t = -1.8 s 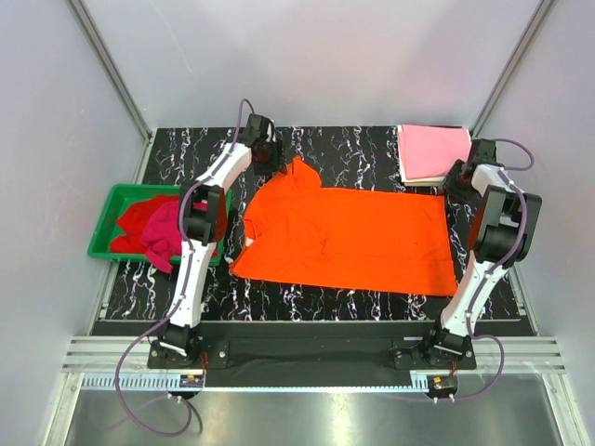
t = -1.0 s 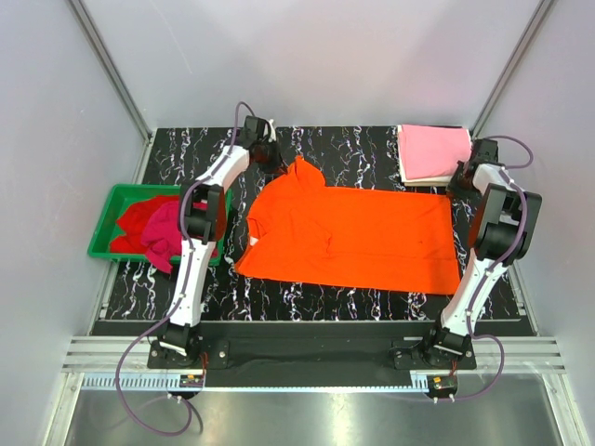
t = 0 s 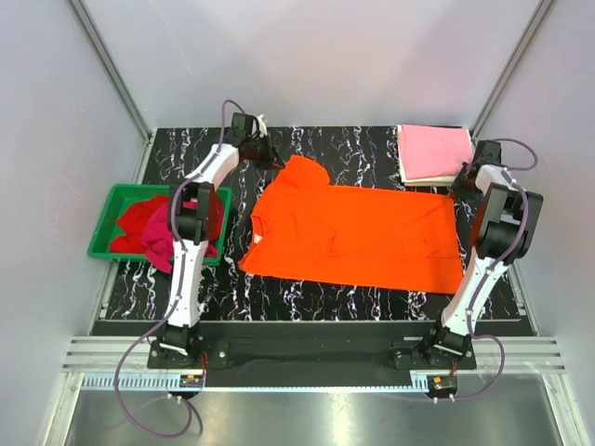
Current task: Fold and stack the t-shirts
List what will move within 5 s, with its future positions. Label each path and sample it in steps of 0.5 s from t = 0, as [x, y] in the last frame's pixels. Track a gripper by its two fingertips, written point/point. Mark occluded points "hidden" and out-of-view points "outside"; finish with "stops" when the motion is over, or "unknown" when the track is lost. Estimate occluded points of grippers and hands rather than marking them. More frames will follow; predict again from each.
orange t-shirt: [347, 231] [348, 232] [349, 235] [351, 240] [351, 246] [351, 250] stops
robot's left gripper: [283, 166]/[283, 166] [279, 161]/[279, 161] [272, 170]/[272, 170] [266, 194]/[266, 194] [261, 202]/[261, 202] [257, 219]/[257, 219] [264, 231]/[264, 231] [260, 235]/[260, 235] [258, 237]/[258, 237] [250, 237]/[258, 237] [254, 218]/[266, 217]
robot's right gripper: [453, 197]/[453, 197] [455, 198]/[455, 198] [462, 202]/[462, 202] [464, 216]/[464, 216] [467, 224]/[467, 224] [462, 242]/[462, 242] [462, 239]/[468, 246] [446, 247]/[451, 253] [453, 253]/[453, 253] [450, 258]/[453, 261] [436, 239]/[440, 244]

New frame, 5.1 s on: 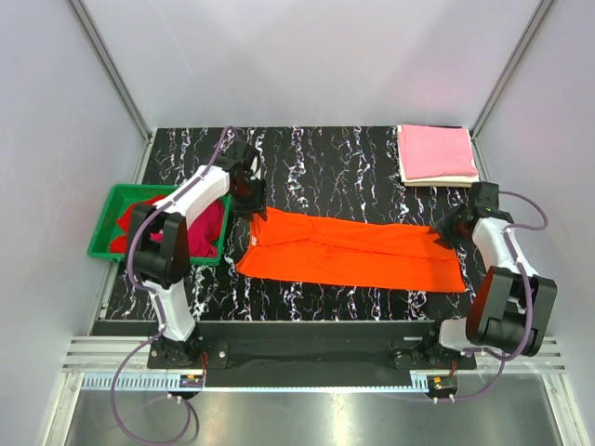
robot's left gripper: [254, 220]/[266, 219] [256, 229]/[267, 228] [262, 231]/[270, 230] [268, 229]/[268, 229] [268, 227]/[268, 227] [269, 230]/[269, 230] [270, 240]/[270, 240] [271, 242]/[271, 242] [267, 257]/[267, 257] [258, 258]/[268, 257] [257, 245]/[270, 244]
robot's right gripper: [429, 233]/[434, 239] [360, 214]/[366, 218] [316, 203]/[323, 205] [304, 211]/[310, 212] [304, 213]/[304, 213] [305, 208]/[305, 208] [309, 213]/[309, 213] [310, 216]/[310, 216] [318, 216]/[318, 216] [333, 234]/[334, 234] [314, 228]/[321, 228]

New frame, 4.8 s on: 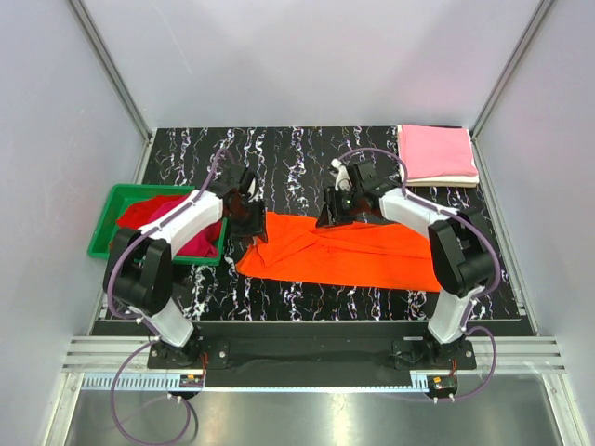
robot's left gripper: [254, 243]/[267, 241] [257, 254]/[272, 253] [262, 261]/[273, 260] [269, 259]/[269, 259] [269, 259]/[269, 259] [269, 259]/[269, 259] [264, 260]/[264, 260] [262, 258]/[262, 258] [259, 238]/[267, 238] [257, 222]/[262, 221] [252, 215]/[257, 214]
robot's right gripper: [318, 226]/[325, 226] [311, 234]/[317, 233] [309, 236]/[315, 234] [310, 236]/[316, 234] [310, 236]/[317, 235] [313, 236]/[313, 236] [319, 245]/[319, 245] [319, 243]/[319, 243] [324, 244]/[329, 243] [388, 227]/[389, 227] [421, 241]/[422, 241]

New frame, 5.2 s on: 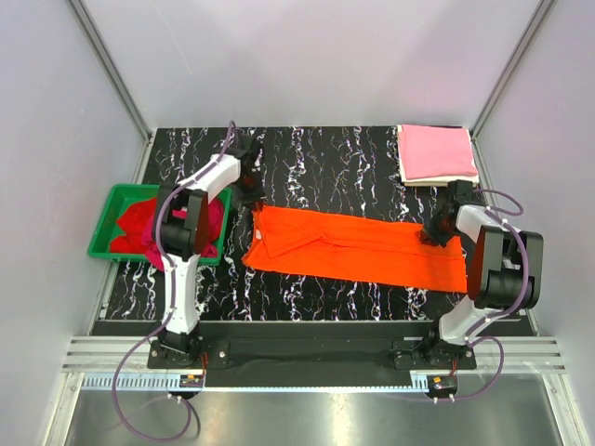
orange t-shirt: [353, 248] [354, 248] [354, 248] [349, 237] [342, 219] [342, 219] [342, 219] [343, 214] [346, 202] stops
robot's left gripper: [256, 209]/[261, 208] [261, 199]/[268, 198] [278, 230]/[283, 230] [275, 215]/[280, 215] [283, 168]/[289, 166] [290, 156]/[295, 154] [294, 202]/[294, 202] [298, 189]/[298, 189] [296, 176]/[298, 175] [359, 207]/[361, 208] [361, 242]/[363, 242]
robot's right gripper: [423, 240]/[424, 241] [423, 228]/[426, 231] [420, 218]/[423, 220] [422, 218]/[425, 221] [427, 215]/[429, 217] [427, 217]/[430, 220] [424, 217]/[427, 219] [422, 219]/[425, 222] [422, 219]/[425, 221] [427, 217]/[429, 219] [430, 217]/[432, 218]

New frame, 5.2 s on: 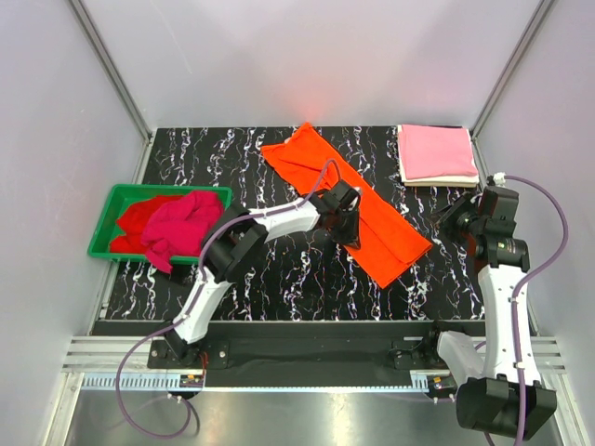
orange t-shirt: [346, 202] [332, 217] [319, 224] [306, 230] stops
robot's left gripper: [357, 247]/[359, 247] [327, 261]/[329, 261] [277, 274]/[280, 273] [280, 269]/[285, 269] [272, 306]/[276, 306] [271, 302]/[277, 302] [272, 316]/[277, 315] [263, 312]/[276, 311] [264, 316]/[276, 314] [270, 315]/[273, 315] [273, 314]/[273, 314]
robot's right gripper: [429, 217]/[431, 219] [421, 218]/[423, 219] [372, 249]/[372, 249] [345, 274]/[345, 274] [341, 307]/[341, 307] [340, 303]/[340, 303] [347, 310]/[347, 310] [340, 303]/[346, 304] [345, 311]/[353, 313] [344, 310]/[348, 311] [351, 308]/[351, 308]

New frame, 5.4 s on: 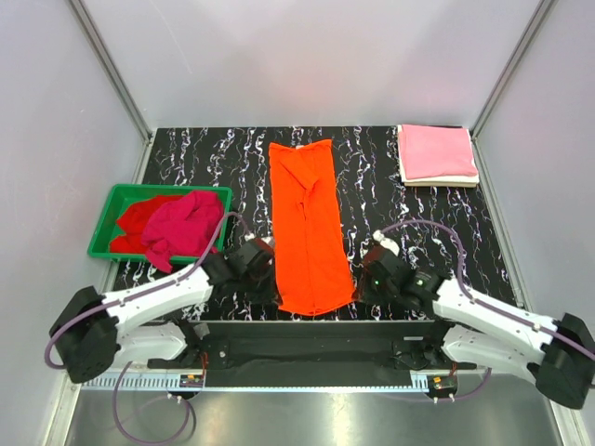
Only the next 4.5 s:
orange t-shirt: [308, 229] [306, 212] [305, 201] [304, 196] [303, 193] stops
robot's left gripper: [281, 301]/[281, 301] [281, 249]/[281, 249] [273, 211]/[273, 211] [273, 200]/[273, 200] [270, 194]/[270, 194] [257, 188]/[267, 184] [276, 197]/[281, 196] [275, 213]/[281, 212] [274, 189]/[279, 187] [266, 184]/[273, 183]
robot's right gripper: [354, 296]/[354, 296] [339, 249]/[339, 249] [335, 211]/[335, 211] [335, 197]/[335, 197] [332, 192]/[332, 192] [332, 183]/[338, 183] [331, 195]/[333, 195] [329, 191]/[331, 191] [331, 191]/[333, 191] [331, 218]/[333, 218]

